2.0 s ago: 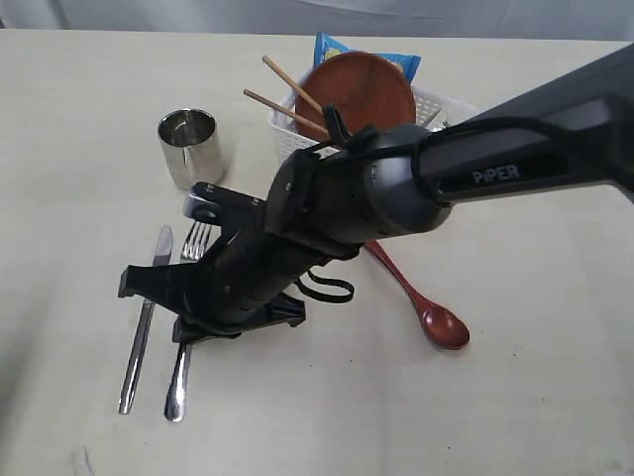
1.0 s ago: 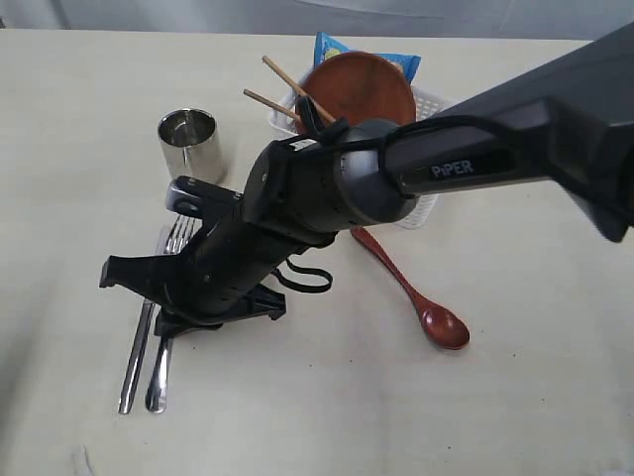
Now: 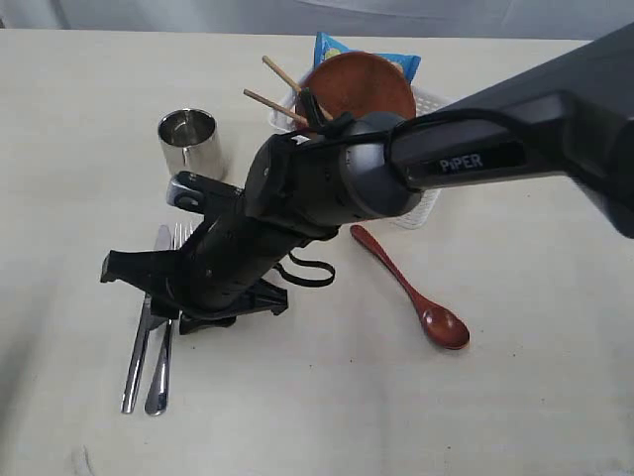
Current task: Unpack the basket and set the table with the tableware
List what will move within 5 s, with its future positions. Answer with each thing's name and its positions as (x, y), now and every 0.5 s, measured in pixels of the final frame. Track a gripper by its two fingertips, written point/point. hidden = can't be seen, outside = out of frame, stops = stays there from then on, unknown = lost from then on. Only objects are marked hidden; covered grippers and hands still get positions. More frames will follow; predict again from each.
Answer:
white bowl: hidden hidden (422, 149) (422, 149) (422, 149) (422, 149) (426, 147) (426, 147) (427, 148) (432, 147) (447, 141)
wooden chopstick: (327, 132) (327, 132) (327, 132) (327, 132) (327, 132) (327, 132) (325, 132) (325, 132) (323, 132) (325, 134) (339, 140)
white plastic basket: (371, 153) (371, 153) (371, 153) (371, 153) (371, 153) (371, 153) (371, 153) (371, 153) (371, 153) (373, 154) (387, 156)
brown round plate: (356, 109) (356, 109) (356, 109) (356, 109) (356, 109) (356, 109) (356, 109) (356, 109) (356, 109) (356, 114) (365, 124)
robot's right gripper: (148, 322)/(182, 327) (255, 235)/(288, 234) (367, 129)/(399, 126) (434, 75)/(468, 71) (397, 81)/(445, 77) (399, 101)/(456, 94) (416, 135)/(463, 127) (414, 146)/(460, 138) (413, 153)/(458, 144) (422, 151)/(465, 137) (446, 139)/(482, 123)

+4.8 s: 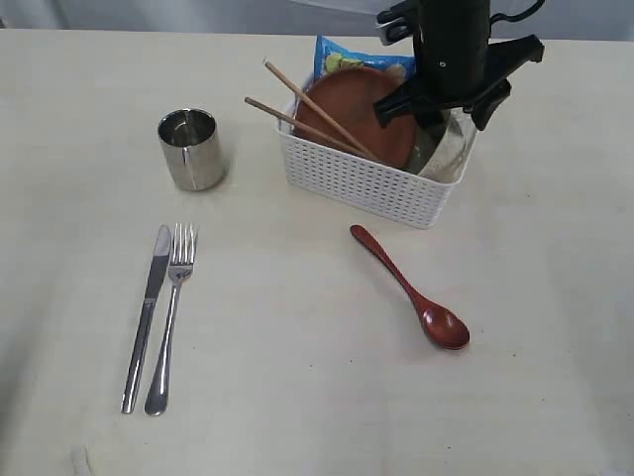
white bowl: (439, 145) (459, 134) (479, 124) (488, 113) (495, 104) (500, 99) (505, 93) (513, 88) (534, 81) (557, 73) (573, 58)
wooden chopstick: (335, 124) (355, 126) (374, 128) (386, 126) (396, 124) (398, 122) (401, 120) (405, 117) (414, 113) (422, 121) (426, 138)
wooden chopstick: (329, 138) (353, 143) (377, 148) (391, 144) (403, 141) (407, 140) (411, 138) (416, 136) (424, 132) (432, 141) (436, 158)
white plastic basket: (376, 156) (403, 157) (430, 159) (441, 154) (450, 151) (452, 150) (453, 149) (457, 149) (466, 149) (472, 149) (472, 149)
brown round plate: (356, 122) (378, 127) (401, 133) (412, 131) (420, 130) (422, 130) (424, 130) (427, 130) (436, 129) (442, 129) (442, 129)
blue snack bag: (362, 84) (378, 88) (395, 92) (404, 92) (410, 91) (412, 91) (413, 91) (416, 90) (427, 90) (433, 89) (433, 89)
robot's right gripper: (437, 144)/(479, 126) (471, 129)/(475, 127) (506, 93)/(510, 90) (518, 77)/(521, 74) (529, 61)/(532, 57) (532, 56)/(535, 53) (533, 55)/(536, 51) (540, 41)/(543, 37) (575, 35)/(578, 31) (592, 24)/(595, 20) (615, 2)/outside

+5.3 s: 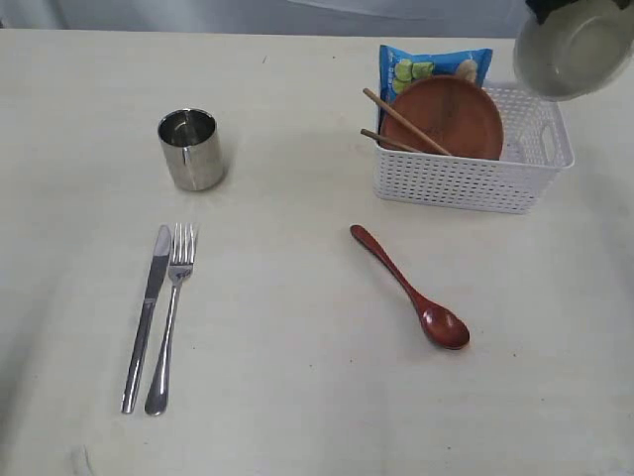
white bowl: (575, 47) (490, 122) (401, 218) (311, 320) (299, 337) stops
red-brown wooden spoon: (416, 295) (416, 295) (416, 295) (416, 295) (416, 295) (416, 295) (416, 295) (416, 295) (416, 295) (416, 294) (359, 296)
robot's right gripper: (620, 2)/outside (564, 70)/(569, 69) (373, 267)/(377, 265) (337, 314)/(341, 312) (340, 306)/(344, 304) (341, 311)/(345, 309) (336, 315)/(370, 295) (390, 256)/(424, 231) (385, 287)/(414, 262) (396, 282)/(402, 277) (401, 251)/(408, 246)

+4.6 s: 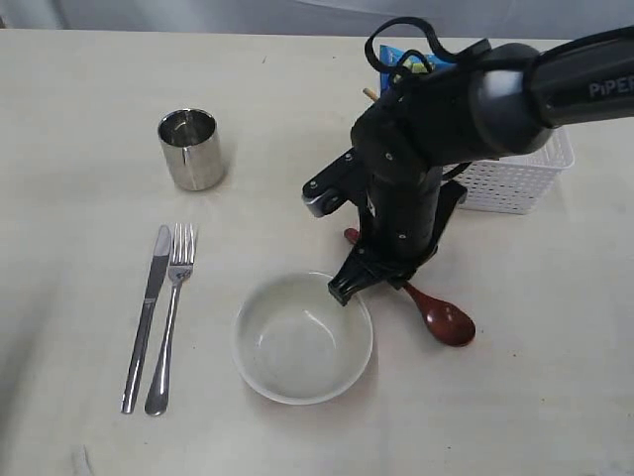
red-brown wooden spoon: (416, 294) (344, 297) (272, 299) (271, 310) (281, 314) stops
wooden chopstick: (426, 138) hidden hidden hidden hidden hidden (426, 138) (426, 138) (425, 139) (437, 120) (459, 78)
wooden chopstick: hidden hidden hidden hidden hidden hidden (436, 158) (436, 158) (436, 160) (466, 193) (534, 248)
robot's right gripper: (396, 282)/(402, 276) (392, 235)/(399, 229) (252, 274)/(261, 270) (249, 296)/(256, 290) (241, 305)/(268, 280) (271, 228)/(301, 205) (394, 91)/(428, 75) (404, 134)/(427, 113) (399, 144)/(413, 129) (410, 129)/(414, 124) (427, 55)/(432, 50)

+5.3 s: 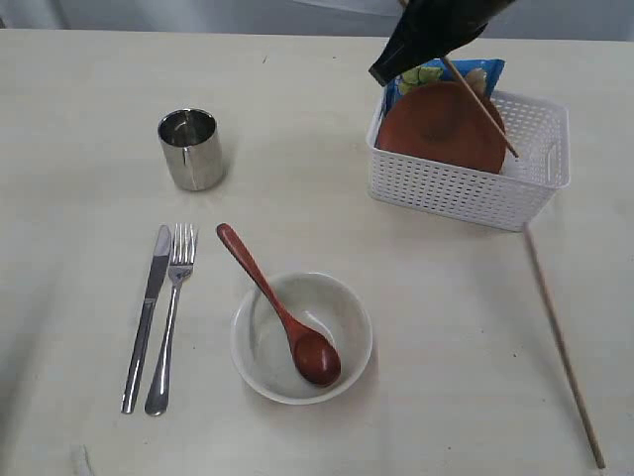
wooden chopstick: (451, 66) (435, 60) (403, 105) (304, 257) hidden hidden hidden hidden (270, 288) stops
robot's right gripper: (419, 41)/(424, 36) (402, 19)/(407, 13) (346, 74)/(347, 65) (279, 296)/(274, 286) (234, 366)/(231, 356) (230, 346)/(227, 338) (236, 343)/(234, 335) (244, 335)/(237, 294) (275, 242)/(277, 198) (476, 163)/(516, 143) (574, 326)/(614, 321)

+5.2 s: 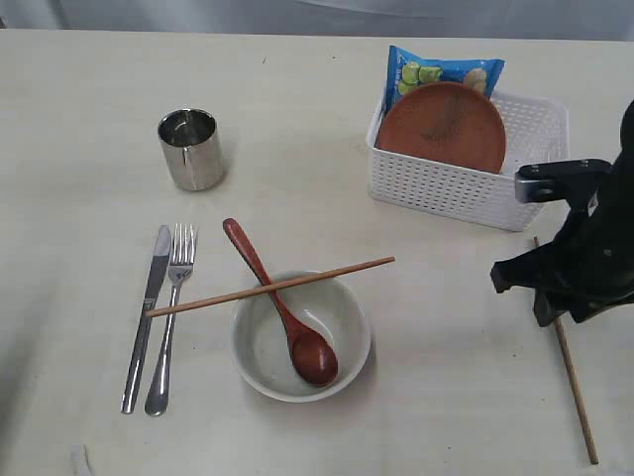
wooden chopstick: (565, 350) (550, 343) (529, 332) (460, 314) (317, 283) (332, 308) (285, 323) (275, 317) (280, 319) (279, 315) (273, 311)
robot's right gripper: (543, 321)/(580, 318) (548, 337)/(579, 332) (539, 341)/(544, 341) (466, 264)/(471, 266) (352, 238)/(355, 243) (347, 296)/(350, 302) (303, 312)/(304, 318) (291, 308)/(292, 313) (300, 309)/(301, 314) (298, 309)/(300, 317) (298, 277)/(303, 309)

